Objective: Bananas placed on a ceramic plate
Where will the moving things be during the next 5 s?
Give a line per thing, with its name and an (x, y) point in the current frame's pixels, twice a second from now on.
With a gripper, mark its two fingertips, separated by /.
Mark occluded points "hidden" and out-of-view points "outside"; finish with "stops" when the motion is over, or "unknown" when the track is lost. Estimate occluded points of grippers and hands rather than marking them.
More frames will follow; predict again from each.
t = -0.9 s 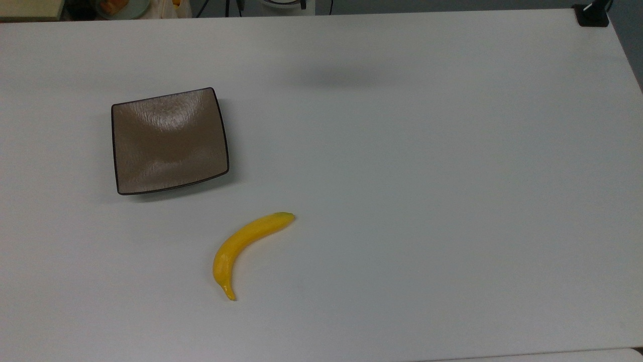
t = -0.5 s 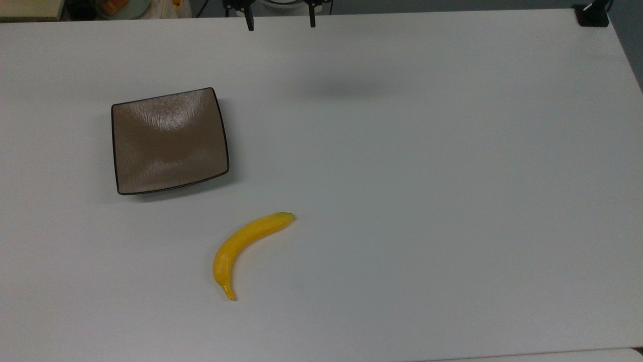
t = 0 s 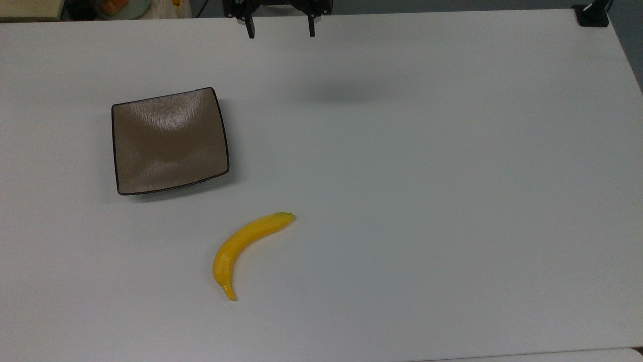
yellow banana: (243, 244) (243, 244) (243, 244) (243, 244) (243, 244) (243, 244) (243, 244) (246, 245) (241, 243) (227, 214) (220, 137)
gripper: (254, 35)/(309, 33) (242, 72)/(295, 85) (227, 138)/(273, 160) (217, 194)/(256, 218) (216, 229)/(255, 252) (212, 242)/(251, 264) (211, 243)/(249, 264) (220, 251)/(240, 262) (217, 253)/(233, 261) (200, 225)/(218, 234) (197, 149)/(216, 156)

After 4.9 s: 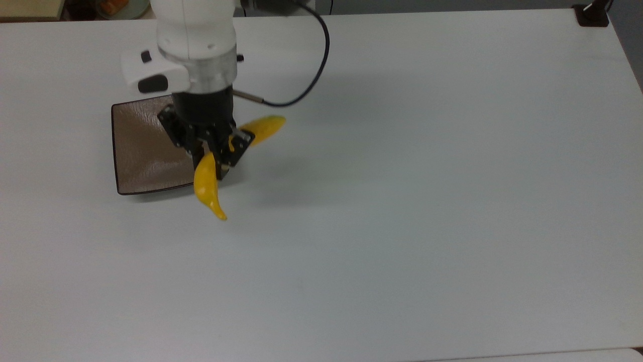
yellow banana: (227, 153) (196, 90) (166, 74) (154, 98) (152, 120) (158, 122) (164, 125) (168, 131) stops
gripper: (200, 168)/(219, 175) (171, 108)/(191, 112) (143, 89)/(160, 94) (130, 114)/(144, 118) (137, 138)/(148, 141) (142, 138)/(153, 141) (145, 140)/(157, 143) (134, 129)/(164, 134) (145, 48)/(189, 42) (188, 11)/(240, 8) (252, 3)/outside

